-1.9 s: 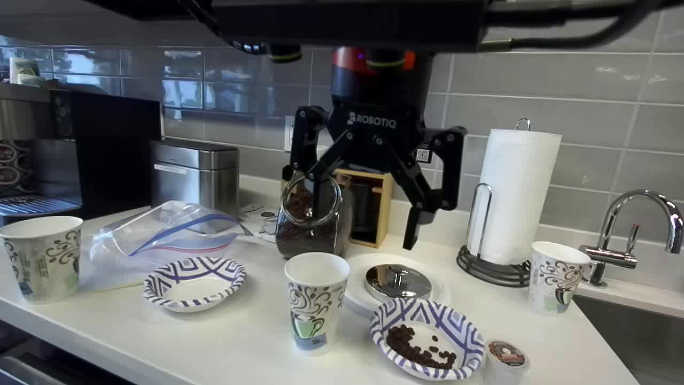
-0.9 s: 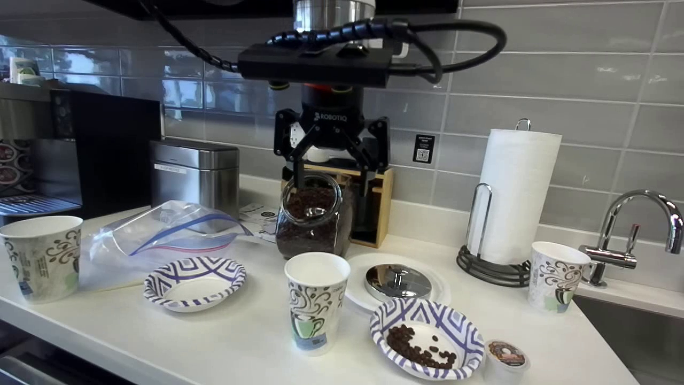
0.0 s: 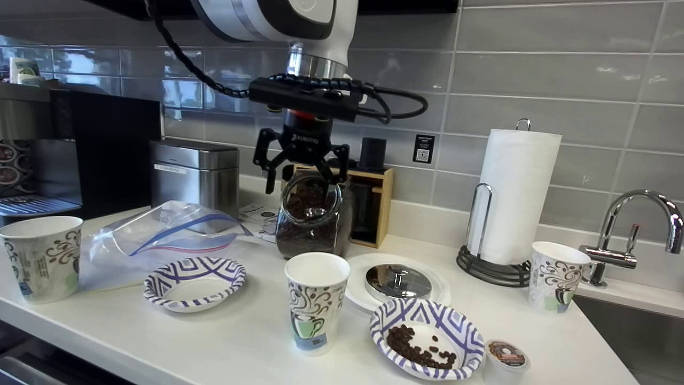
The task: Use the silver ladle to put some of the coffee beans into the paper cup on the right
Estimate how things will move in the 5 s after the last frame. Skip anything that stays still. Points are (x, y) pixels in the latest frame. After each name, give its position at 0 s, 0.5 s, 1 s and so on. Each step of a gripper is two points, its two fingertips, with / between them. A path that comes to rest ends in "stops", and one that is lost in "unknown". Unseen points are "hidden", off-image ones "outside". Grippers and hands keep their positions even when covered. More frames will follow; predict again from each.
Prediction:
gripper: (322, 204)/(272, 194) (317, 215)/(268, 204) (318, 225)/(271, 214) (326, 226)/(281, 217) (324, 225)/(280, 217) (324, 229)/(283, 220) (312, 233)/(295, 229) (312, 233)/(297, 230) (322, 220)/(306, 219) (316, 215)/(301, 214) (312, 224)/(296, 223)

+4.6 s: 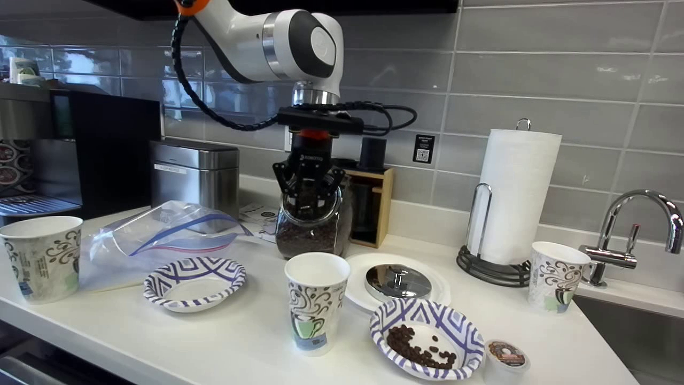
gripper: (315, 218)/(299, 217) (314, 224)/(297, 223) (321, 227)/(291, 223) (326, 227)/(279, 215) (317, 237)/(275, 212) (309, 248)/(273, 217) (311, 252)/(280, 217) (316, 246)/(292, 212) (315, 239)/(294, 206) (305, 233)/(297, 220) (301, 225)/(300, 224)

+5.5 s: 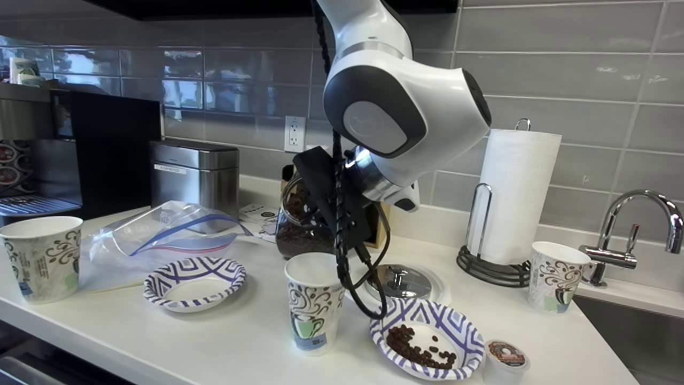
small silver ladle: (309, 212) (310, 198) (302, 198) (304, 203) (306, 207) (308, 211) (309, 207) (310, 203) (310, 199) (298, 195) (293, 198)
gripper: (302, 223)/(302, 222) (303, 199)/(302, 197) (298, 199)/(298, 197) (308, 212)/(307, 211) (311, 211)/(310, 210) (309, 214)/(308, 213) (315, 211)/(314, 209) (315, 205)/(315, 204) (312, 200)/(311, 198) (299, 194)/(299, 192) (293, 200)/(292, 198)

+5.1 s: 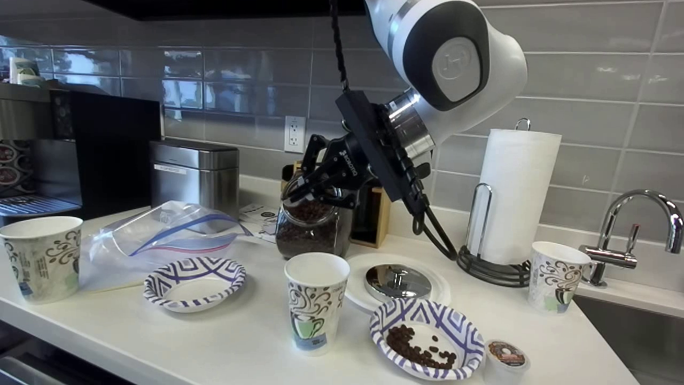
small silver ladle: (293, 199) (289, 208) (297, 209) (305, 215) (313, 222) (323, 230) (335, 238) (339, 238) stops
gripper: (292, 201)/(291, 200) (290, 211)/(288, 209) (297, 214)/(295, 212) (309, 218)/(307, 215) (313, 227)/(311, 225) (321, 235)/(318, 233) (340, 240)/(337, 238) (346, 240)/(344, 238) (352, 241)/(349, 240) (345, 235)/(342, 234) (348, 233)/(345, 232)

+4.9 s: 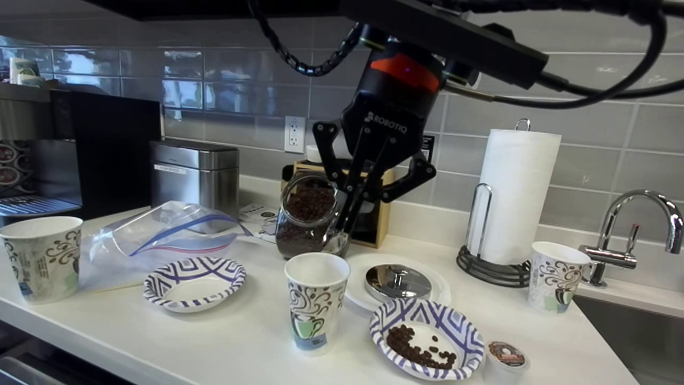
small silver ladle: (340, 234) (340, 234) (339, 230) (338, 225) (338, 220) (342, 218) (338, 213) (339, 209) (338, 208) (337, 205) (330, 198)
gripper: (346, 232)/(343, 231) (350, 232)/(347, 231) (348, 222)/(344, 222) (344, 216)/(341, 215) (343, 210)/(340, 210) (349, 203)/(346, 203) (339, 198)/(336, 198) (340, 188)/(337, 188) (337, 187)/(334, 187) (338, 181)/(335, 181) (326, 190)/(323, 189)

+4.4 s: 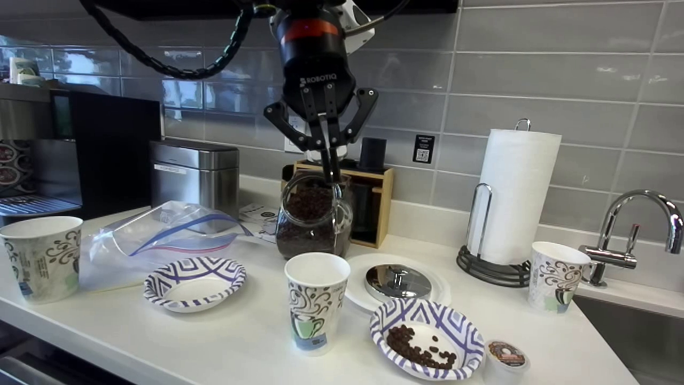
small silver ladle: (339, 206) (331, 199) (324, 192) (317, 186) (317, 185) (312, 186) (312, 190) (314, 196) (313, 201) stops
gripper: (339, 182)/(336, 182) (329, 187)/(326, 187) (321, 191)/(318, 190) (308, 190)/(306, 189) (312, 193)/(310, 191) (305, 193)/(304, 192) (307, 199)/(305, 198) (309, 203)/(308, 202) (310, 205)/(308, 204) stops

